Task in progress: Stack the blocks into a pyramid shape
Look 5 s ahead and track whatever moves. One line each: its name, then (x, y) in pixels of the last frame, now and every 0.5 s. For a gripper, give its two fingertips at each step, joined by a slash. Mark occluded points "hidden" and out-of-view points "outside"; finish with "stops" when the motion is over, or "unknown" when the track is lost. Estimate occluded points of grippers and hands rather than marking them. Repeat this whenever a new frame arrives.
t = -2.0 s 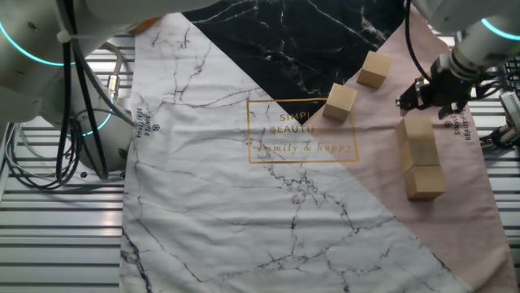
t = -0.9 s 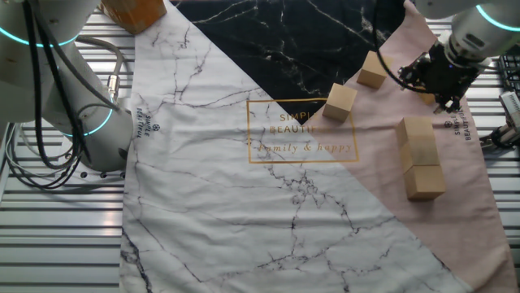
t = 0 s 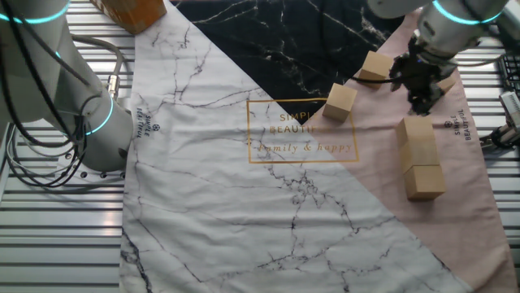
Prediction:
gripper: (395, 91)/(413, 113) (390, 92)/(400, 114) (391, 91)/(396, 114) (393, 91)/(395, 114) (393, 87)/(399, 110) (397, 84)/(409, 105) (412, 81)/(425, 101) (414, 76)/(429, 97) (419, 72)/(437, 97) stops

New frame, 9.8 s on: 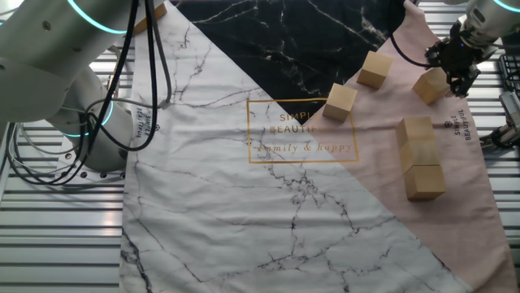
wooden cube: (432, 85) (432, 85) (432, 85) (432, 85) (431, 84) (430, 80) (427, 75) (423, 72) (423, 79) (423, 86) (421, 95)
gripper: (427, 72)/(446, 96) (427, 73)/(444, 96) (428, 76)/(442, 94) (428, 76)/(441, 93) (428, 75)/(441, 92) (427, 71)/(440, 89) (422, 64)/(437, 81) (418, 62)/(434, 79) (418, 68)/(435, 85) (417, 75)/(436, 92) (410, 87)/(430, 103)

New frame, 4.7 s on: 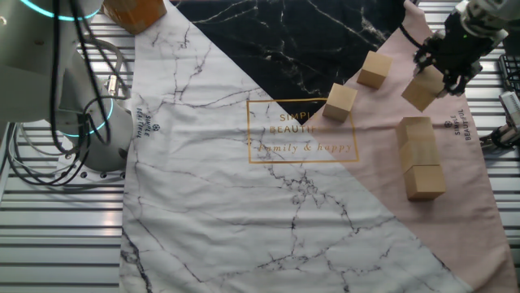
wooden cube: (423, 89) (420, 100) (416, 111) (421, 122) (429, 132) (436, 143) (438, 149) (439, 155) stops
gripper: (416, 79)/(436, 96) (407, 90)/(427, 107) (407, 98)/(427, 115) (411, 112)/(432, 130) (420, 124)/(439, 144) (436, 130)/(451, 153) (443, 141)/(454, 166) (445, 142)/(453, 167) (439, 145)/(445, 170) stops

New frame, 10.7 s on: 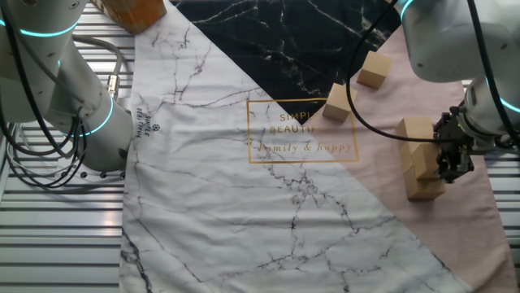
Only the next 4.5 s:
gripper: (434, 148)/(437, 173) (434, 148)/(437, 173) (434, 148)/(438, 173) (433, 146)/(439, 175) (433, 144)/(439, 176) (433, 144)/(439, 176) (433, 144)/(439, 176) (433, 144)/(439, 176) (438, 136)/(448, 177) (442, 120)/(453, 165)

